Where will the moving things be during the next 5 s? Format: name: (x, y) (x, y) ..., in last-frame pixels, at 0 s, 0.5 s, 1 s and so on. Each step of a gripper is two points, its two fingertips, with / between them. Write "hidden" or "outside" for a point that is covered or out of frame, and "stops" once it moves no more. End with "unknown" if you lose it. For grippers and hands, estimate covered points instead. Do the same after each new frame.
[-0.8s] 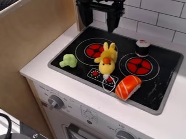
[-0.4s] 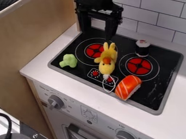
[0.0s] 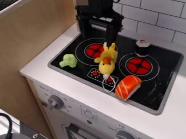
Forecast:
yellow plush duck: (108, 59) (108, 58) (108, 57) (109, 54) (107, 51) (103, 48) (94, 42) (85, 37) (87, 33) stops
black robot gripper: (85, 40)/(109, 47) (89, 50)/(114, 57) (93, 60)/(118, 66) (96, 61)/(119, 68) (95, 59)/(113, 66) (93, 57)/(106, 63) (85, 51)/(98, 56) (77, 46)/(89, 50) (79, 41)/(91, 44) (80, 40)/(93, 43) (77, 42)/(94, 47)

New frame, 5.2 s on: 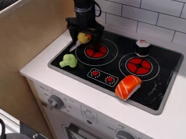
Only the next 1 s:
black robot gripper: (74, 44)/(96, 49) (78, 44)/(100, 50) (82, 44)/(104, 50)

